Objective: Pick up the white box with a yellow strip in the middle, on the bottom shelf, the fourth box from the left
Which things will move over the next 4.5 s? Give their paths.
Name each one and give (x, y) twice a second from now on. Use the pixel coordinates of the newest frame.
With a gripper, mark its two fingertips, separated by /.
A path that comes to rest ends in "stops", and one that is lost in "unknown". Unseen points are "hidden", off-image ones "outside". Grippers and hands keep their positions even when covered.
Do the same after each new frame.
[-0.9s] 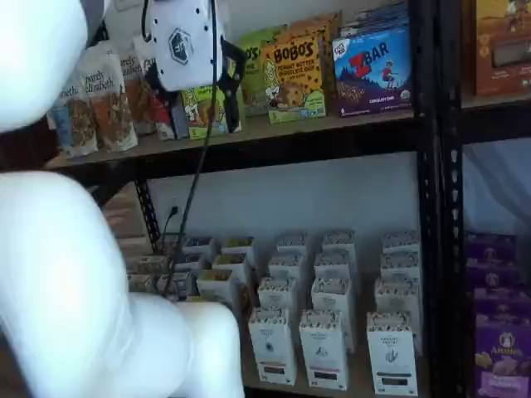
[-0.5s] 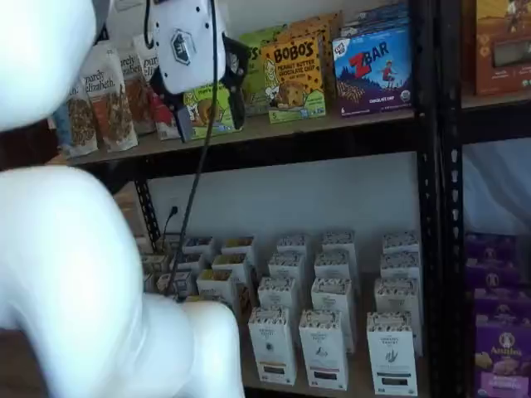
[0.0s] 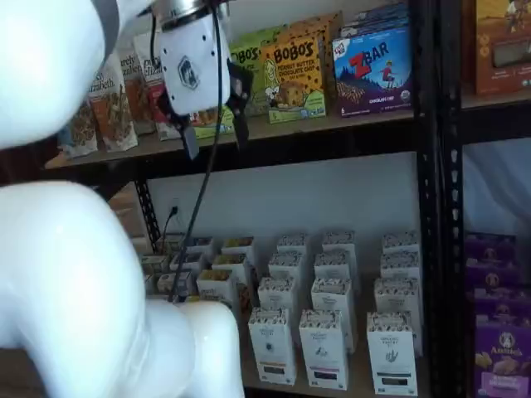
gripper: (195, 148)/(242, 138) (202, 184)/(245, 178) (205, 210)/(246, 205) (210, 230)/(249, 227) (213, 250)/(249, 247) (214, 270)/(248, 268) (217, 285)/(251, 285) (219, 293)/(250, 292) (218, 303)/(249, 303) (228, 305)/(257, 304)

